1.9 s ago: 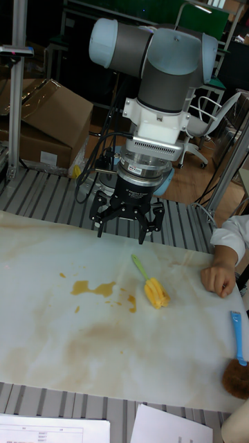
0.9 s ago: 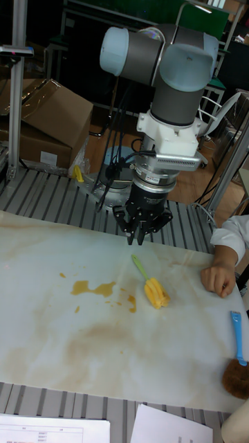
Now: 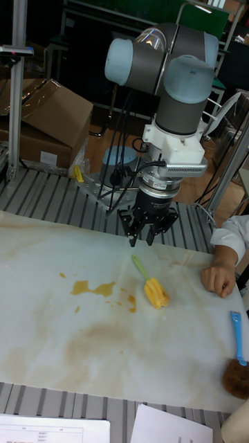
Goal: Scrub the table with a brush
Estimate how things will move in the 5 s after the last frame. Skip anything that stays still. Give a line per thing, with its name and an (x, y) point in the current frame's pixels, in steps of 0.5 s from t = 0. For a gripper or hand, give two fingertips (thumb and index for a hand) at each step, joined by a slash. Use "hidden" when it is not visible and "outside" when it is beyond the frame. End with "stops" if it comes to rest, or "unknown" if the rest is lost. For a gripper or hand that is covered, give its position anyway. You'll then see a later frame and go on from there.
black two-finger gripper: (133, 246)/(150, 245) (129, 241)/(146, 240) (127, 237)/(142, 236) (125, 234)/(142, 234) (129, 238)/(147, 238) (136, 247)/(155, 246) (144, 261)/(165, 260) (151, 276)/(173, 275) (151, 281)/(175, 280) (151, 286)/(174, 284) (148, 293)/(169, 291)

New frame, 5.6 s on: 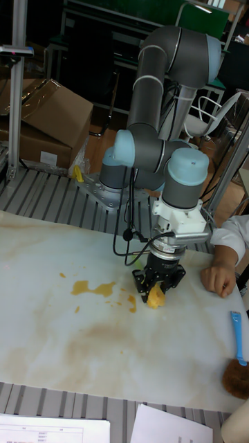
yellow sponge brush with green handle: (150, 285) (150, 279) (150, 278) (150, 279) (154, 280) (150, 279) (136, 276) (133, 276) (116, 275) (96, 271) (75, 267)
black two-finger gripper: (145, 302)/(162, 299) (151, 295)/(159, 293) (151, 294)/(158, 292) (151, 294)/(158, 293) (155, 295)/(162, 294) (151, 295)/(158, 294) (137, 292)/(144, 291) (131, 290)/(139, 290) (116, 291)/(123, 290) (95, 286)/(102, 286) (74, 282)/(81, 281)
human hand: (224, 296)/(221, 293) (224, 296)/(221, 293) (224, 296)/(221, 293) (224, 296)/(221, 293) (224, 296)/(221, 293) (224, 296)/(221, 293) (224, 296)/(221, 293) (224, 296)/(221, 293) (224, 296)/(221, 293) (191, 283)/(187, 280) (158, 269)/(153, 267)

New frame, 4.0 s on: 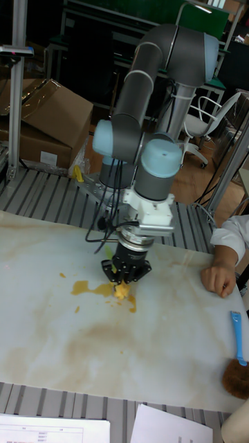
yellow sponge brush with green handle: (116, 275) (96, 271) (75, 267) (60, 263) (58, 260) (67, 264) (74, 267) (77, 264) (81, 264) (85, 264) (80, 263)
black two-finger gripper: (116, 291)/(123, 290) (95, 286)/(102, 286) (74, 282)/(81, 281) (59, 277)/(66, 277) (58, 275)/(65, 274) (66, 279)/(73, 278) (73, 281)/(80, 281) (76, 279)/(83, 278) (81, 278)/(88, 277) (86, 277)/(93, 276) (82, 276)/(88, 274)
human hand: (224, 296)/(221, 293) (191, 283)/(187, 280) (158, 269)/(153, 267) (118, 260)/(112, 257) (79, 257)/(71, 253) (86, 258)/(78, 254) (92, 260)/(84, 256) (95, 262)/(87, 257) (100, 263)/(92, 258) (104, 262)/(96, 258) (102, 261)/(94, 256)

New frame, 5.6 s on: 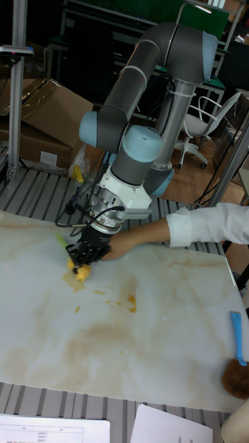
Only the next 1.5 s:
yellow sponge brush with green handle: (75, 261) (89, 261) (104, 260) (109, 260)
black two-finger gripper: (76, 274)/(82, 272) (90, 274)/(96, 272) (104, 273)/(110, 272) (109, 273)/(116, 272)
human hand: (100, 259)/(92, 255) (139, 267)/(133, 265) (177, 275)/(173, 276) (193, 278)/(189, 281)

